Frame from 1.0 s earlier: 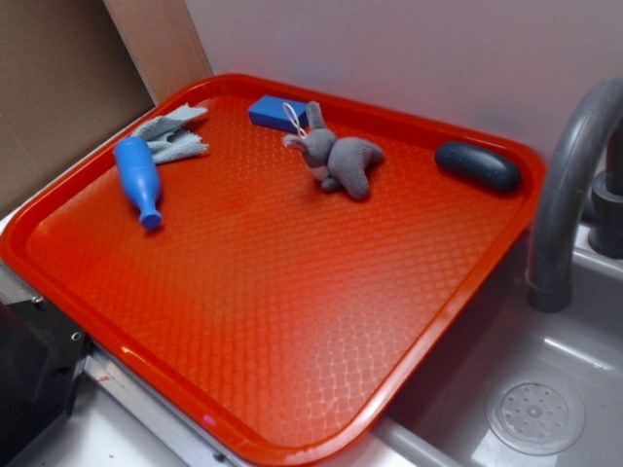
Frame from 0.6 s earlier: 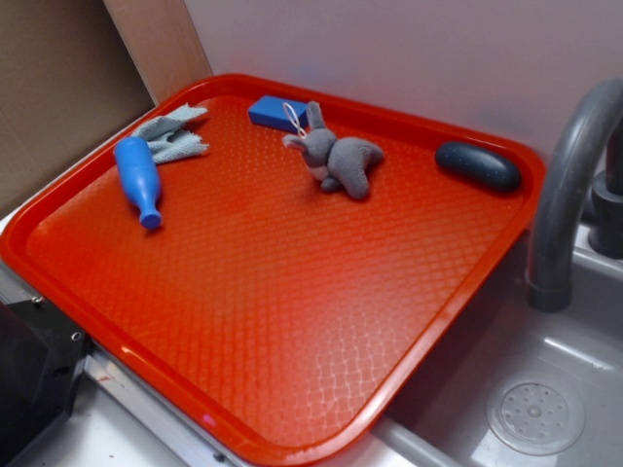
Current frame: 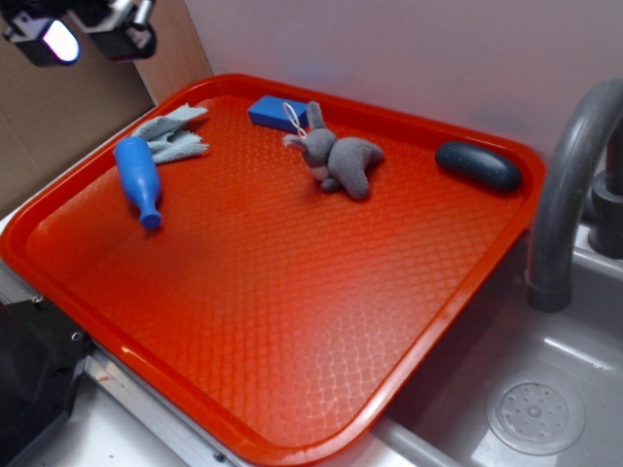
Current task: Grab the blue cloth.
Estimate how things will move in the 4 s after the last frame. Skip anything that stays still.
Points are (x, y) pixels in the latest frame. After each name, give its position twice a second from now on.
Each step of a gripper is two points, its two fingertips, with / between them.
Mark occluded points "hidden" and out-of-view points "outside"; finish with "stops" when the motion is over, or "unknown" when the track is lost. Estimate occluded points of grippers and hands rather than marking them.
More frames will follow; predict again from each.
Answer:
light blue cloth: (170, 135) (170, 135) (170, 135) (170, 135) (170, 135) (168, 137) (164, 140) (151, 147) (129, 152)
blue plastic bottle: (138, 178) (138, 178) (138, 178) (138, 178) (138, 178) (125, 184) (103, 191) (72, 201) (71, 202)
robot's right gripper: (70, 54)/(132, 47) (104, 78)/(164, 68) (105, 78)/(164, 69) (126, 87)/(179, 86) (132, 106)/(173, 120) (140, 130)/(174, 144) (149, 142)/(171, 150) (149, 150)/(162, 154) (133, 70)/(149, 70)

